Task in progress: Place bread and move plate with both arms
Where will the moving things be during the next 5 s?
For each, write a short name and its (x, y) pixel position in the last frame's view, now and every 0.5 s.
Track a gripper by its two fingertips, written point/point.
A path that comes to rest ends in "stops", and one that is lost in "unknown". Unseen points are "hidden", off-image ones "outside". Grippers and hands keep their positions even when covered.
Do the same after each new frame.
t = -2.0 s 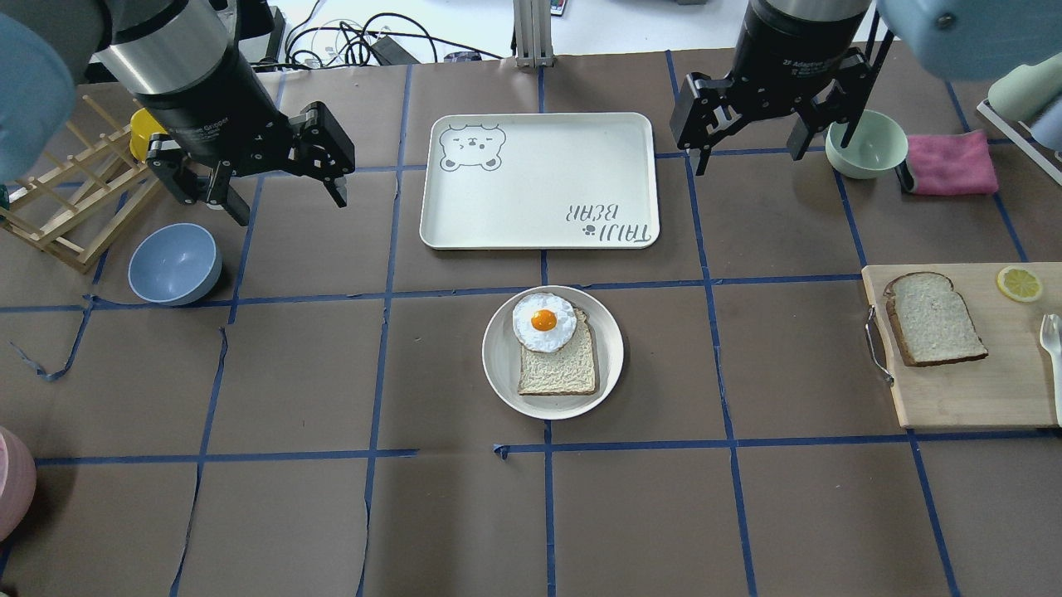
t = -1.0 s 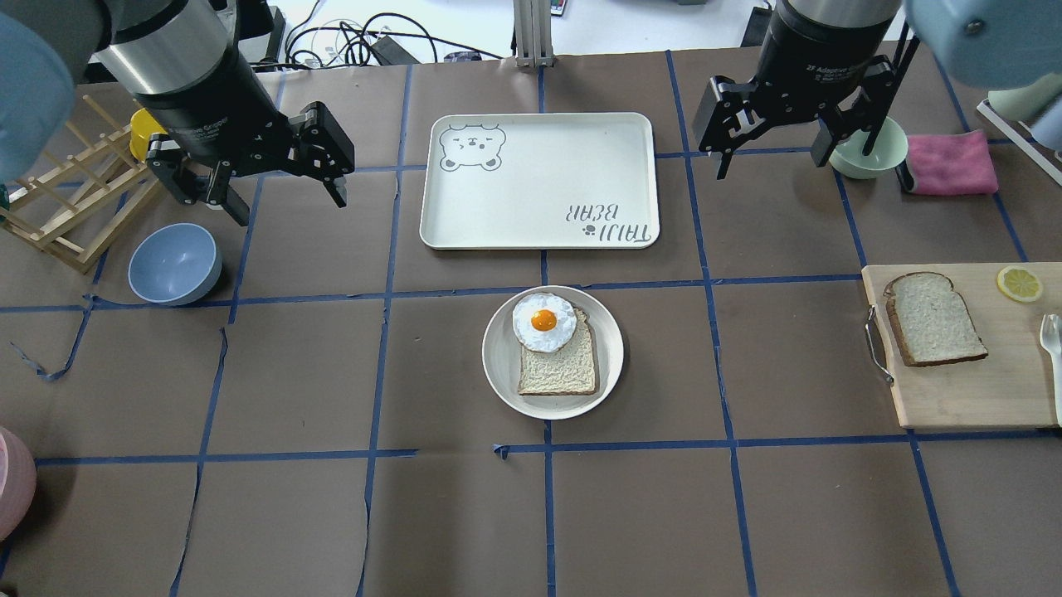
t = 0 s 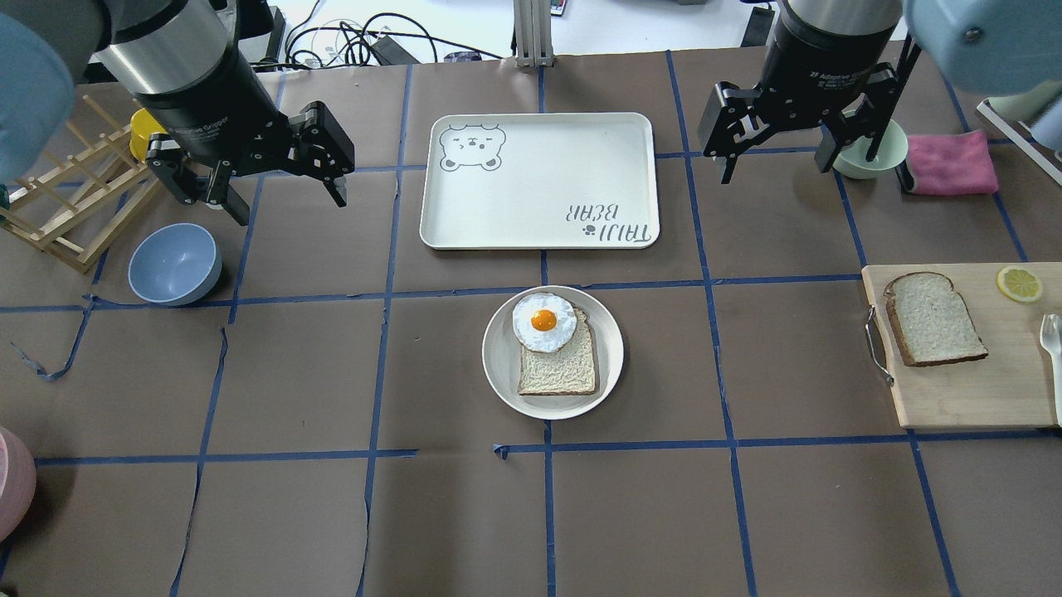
robot's right gripper: (726, 176)/(816, 166) (729, 178)/(819, 168) (728, 178)/(818, 168) (728, 177)/(818, 167) (729, 177)/(819, 168) (750, 185)/(839, 175) (876, 238)/(958, 230) (881, 292)/(953, 286) (878, 310)/(947, 303) (883, 314)/(949, 308) (883, 319)/(948, 312)

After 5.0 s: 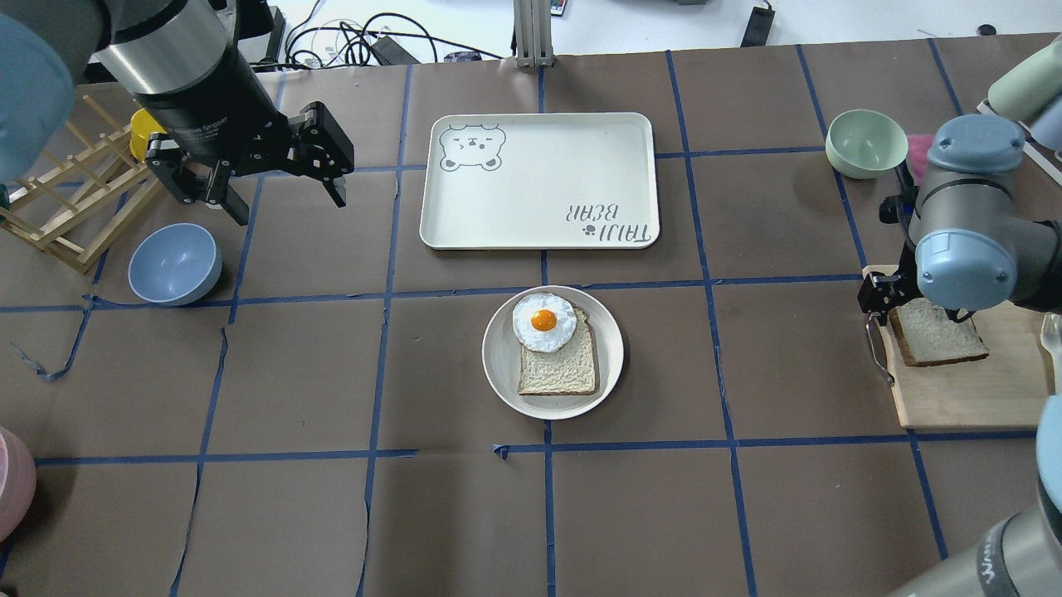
dark-crusted bread slice: (934, 318) (941, 318) (950, 318) (953, 313) (918, 275) (746, 286) (614, 304) (581, 338) (577, 350) stops
robot's right gripper: (883, 319)/(948, 312) (893, 323)/(945, 317) (908, 324)/(940, 320) (937, 320)/(943, 319) (920, 273)/(928, 273) (748, 249)/(755, 248) (594, 299)/(599, 300) (580, 329)/(586, 330) (582, 337)/(588, 337) stops

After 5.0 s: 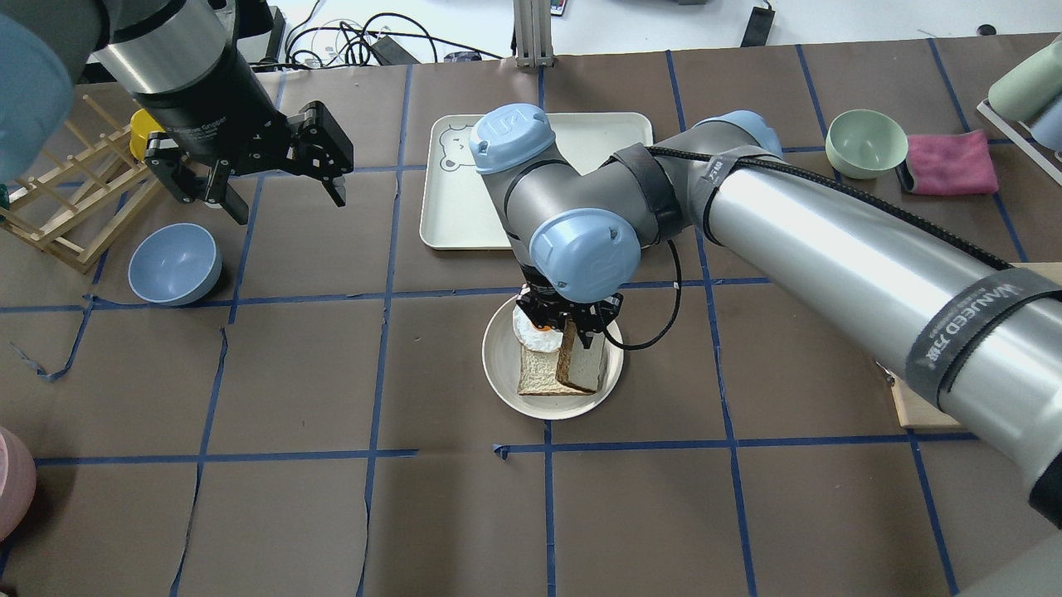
dark-crusted bread slice: (581, 355) (579, 352) (576, 349) (566, 343) (556, 338) stops
robot's left gripper: (252, 217)/(340, 201) (252, 217)/(340, 201) (251, 217)/(340, 201) (251, 217)/(340, 201) (252, 217)/(340, 201) (251, 217)/(340, 201) (251, 217)/(340, 201) (259, 221)/(347, 206) (306, 237)/(385, 223) (385, 304)/(454, 294) (432, 352)/(493, 342)
robot's right gripper: (583, 342)/(588, 343) (563, 330)/(585, 335) (557, 326)/(584, 332) (550, 307)/(585, 316) (555, 227)/(611, 235) (628, 138)/(705, 128) (685, 142)/(770, 117) (693, 170)/(777, 144) (705, 159)/(793, 140) (723, 162)/(812, 145) (727, 163)/(816, 146)

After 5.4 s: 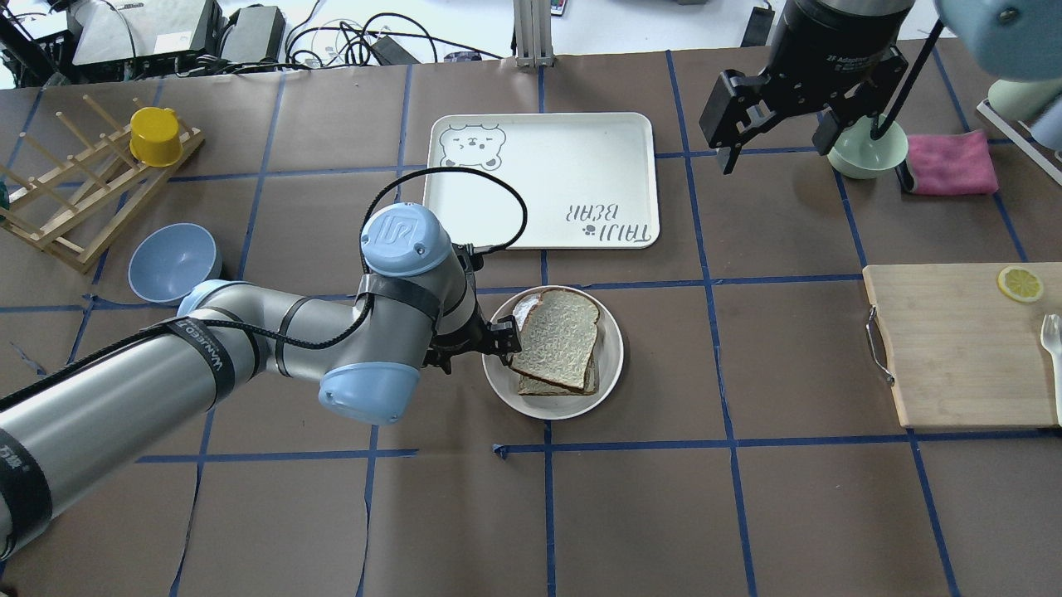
dark-crusted bread slice: (556, 338) (553, 339) (550, 340) (547, 296) (544, 234) (541, 173) (546, 164) (547, 171) stops
round white plate: (553, 352) (549, 352) (545, 352) (541, 307) (535, 245) (530, 183) (536, 174) (541, 182) stops
pale bread slice: (558, 353) (554, 353) (550, 353) (546, 309) (542, 248) (538, 186) (543, 176) (547, 183) stops
fried egg: (543, 322) (540, 321) (538, 320) (534, 277) (529, 217) (523, 158) (529, 151) (531, 161) stops
robot's left gripper: (445, 364)/(500, 355) (460, 366)/(488, 362) (472, 355)/(475, 355) (464, 315)/(467, 314) (450, 243)/(452, 243) (460, 190)/(462, 189) (473, 185)/(475, 184) (475, 192)/(478, 191) (438, 184)/(483, 168) (391, 206)/(458, 186) (312, 237)/(396, 223)

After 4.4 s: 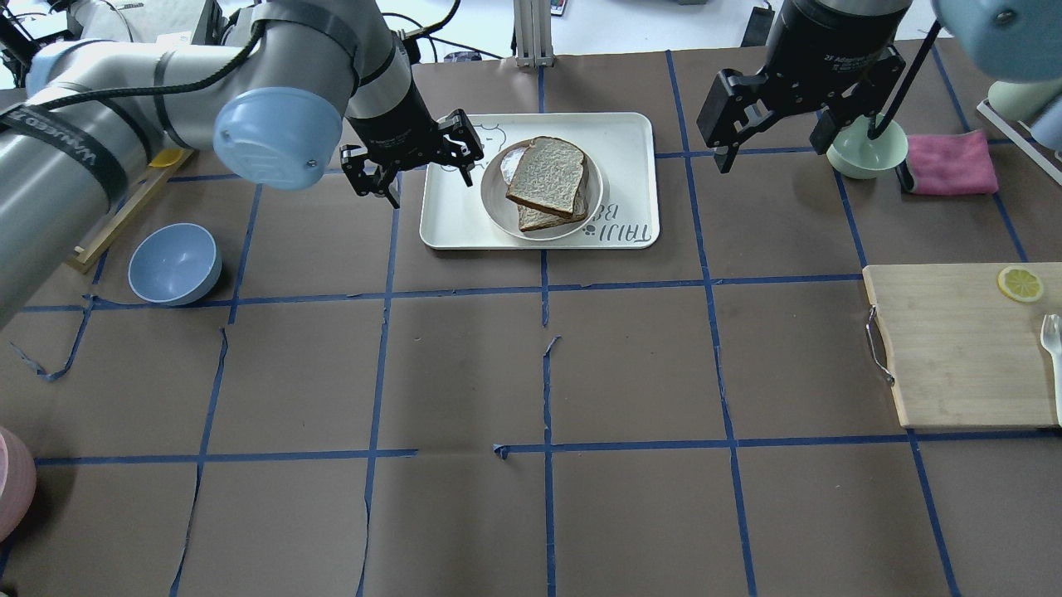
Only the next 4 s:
robot's left gripper: (398, 200)/(464, 181) (325, 236)/(407, 221) (254, 221)/(342, 206) (247, 219)/(336, 204) stops

